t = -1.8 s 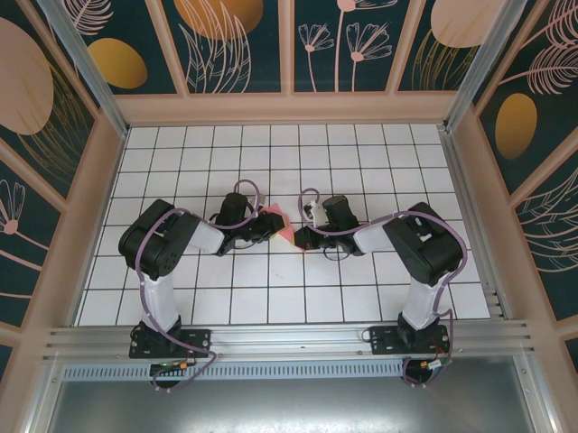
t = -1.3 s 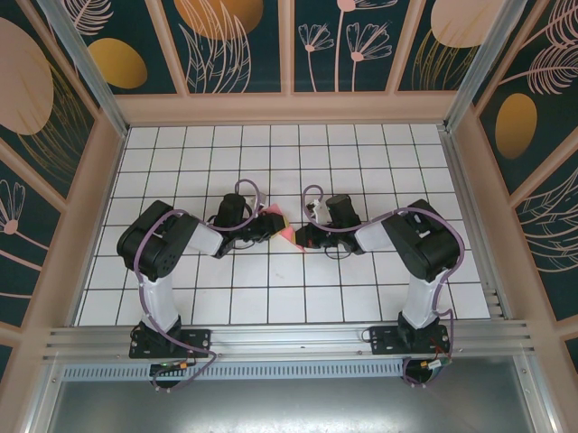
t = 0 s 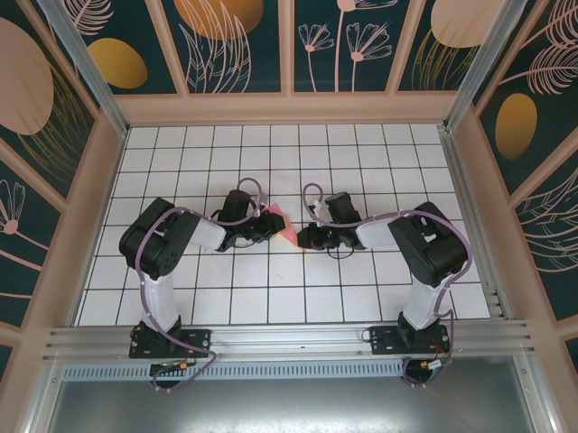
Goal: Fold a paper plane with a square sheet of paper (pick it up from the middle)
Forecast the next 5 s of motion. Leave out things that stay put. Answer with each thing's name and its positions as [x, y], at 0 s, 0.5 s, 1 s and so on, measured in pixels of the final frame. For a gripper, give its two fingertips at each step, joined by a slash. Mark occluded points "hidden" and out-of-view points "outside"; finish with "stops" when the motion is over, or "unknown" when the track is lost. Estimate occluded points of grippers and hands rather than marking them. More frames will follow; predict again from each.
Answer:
robot's right gripper: [296, 242]/[298, 242] [290, 231]/[290, 231] [289, 236]/[289, 236] [292, 237]/[292, 237] [293, 238]/[293, 238] [292, 242]/[293, 242] [295, 241]/[295, 241] [299, 246]/[299, 246] [301, 245]/[301, 245] [302, 239]/[306, 238] [301, 245]/[305, 244]

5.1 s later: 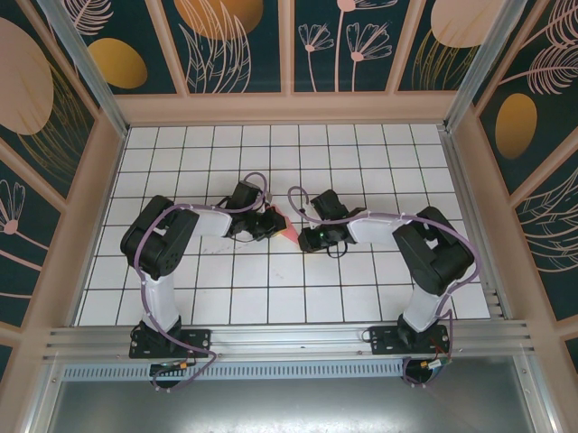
robot's right gripper: [301, 245]/[303, 244] [300, 244]/[301, 244] [296, 244]/[296, 244] [296, 246]/[297, 246] [296, 246]/[298, 246] [298, 235]/[300, 235] [289, 239]/[289, 239] [296, 241]/[296, 241] [298, 243]/[298, 243] [304, 249]/[304, 249] [305, 246]/[305, 246]

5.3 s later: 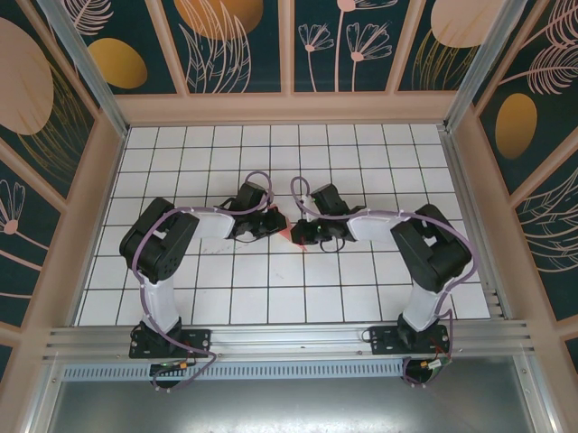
robot's left gripper: [283, 226]/[285, 225] [280, 218]/[285, 217] [278, 212]/[283, 211] [271, 216]/[275, 215] [268, 215]/[272, 213] [245, 199]/[250, 197] [277, 204]/[278, 204] [283, 224]/[284, 224] [280, 225]/[281, 225] [260, 214]/[260, 214] [242, 201]/[242, 201]

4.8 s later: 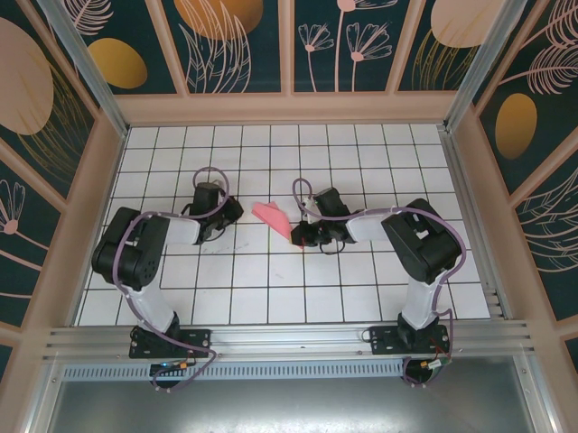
pink paper plane: [276, 221] [277, 221] [278, 222] [278, 222] [278, 222] [278, 222] [277, 221] [277, 221] [275, 222] [274, 222] [287, 204]
robot's left gripper: [240, 209]/[241, 208] [272, 207]/[272, 206] [276, 220]/[277, 220] [276, 220]/[277, 220] [276, 219]/[276, 219] [275, 218]/[276, 217] [261, 210]/[279, 204] [270, 211]/[288, 208] [260, 216]/[273, 213] [263, 216]/[268, 214] [278, 196]/[279, 196]
robot's right gripper: [292, 241]/[293, 241] [292, 241]/[293, 241] [292, 243]/[293, 243] [285, 235]/[285, 235] [289, 240]/[289, 240] [303, 254]/[303, 254] [311, 226]/[328, 229] [318, 221]/[339, 227] [320, 221]/[341, 228] [321, 222]/[341, 228] [323, 216]/[343, 223]

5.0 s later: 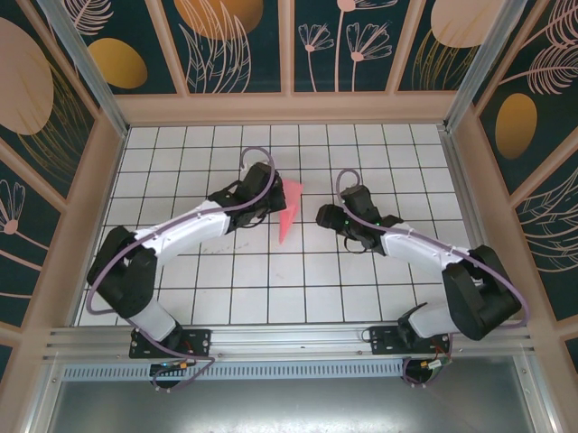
pink paper plane: [287, 204] [299, 223] [294, 230] [291, 233] [291, 233] [291, 233] [290, 233] [294, 232] [302, 229] [305, 226] [304, 204]
robot's left gripper: [278, 197]/[279, 197] [285, 219]/[286, 219] [280, 227]/[280, 227] [280, 227]/[280, 227] [278, 226]/[279, 226] [278, 226]/[279, 226] [278, 226]/[279, 226] [272, 228]/[281, 225] [239, 227]/[264, 216] stops
robot's right gripper: [323, 216]/[343, 223] [318, 213]/[333, 219] [294, 230]/[302, 233] [290, 230]/[299, 233] [288, 232]/[302, 236] [286, 238]/[299, 243] [285, 243]/[295, 247] [290, 242]/[292, 243] [311, 234]/[313, 235] [310, 234]/[314, 234] [310, 211]/[311, 211]

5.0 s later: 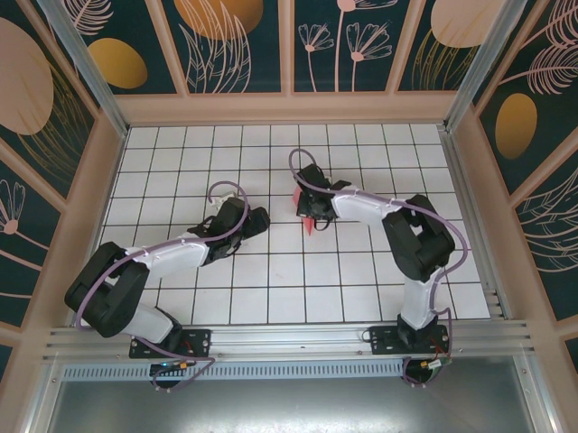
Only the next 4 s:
pink paper plane: [304, 204] [303, 189] stops
robot's left gripper: [235, 227]/[261, 216] [233, 226]/[260, 215] [229, 223]/[256, 213] [200, 182]/[231, 170] [145, 199]/[178, 186] [138, 208]/[170, 196] [152, 203]/[183, 196] stops
robot's right gripper: [310, 210]/[311, 210] [306, 198]/[309, 198] [302, 192]/[310, 193] [318, 146]/[346, 154] [412, 182]/[441, 200] [410, 196]/[440, 209] [397, 194]/[427, 202] stops

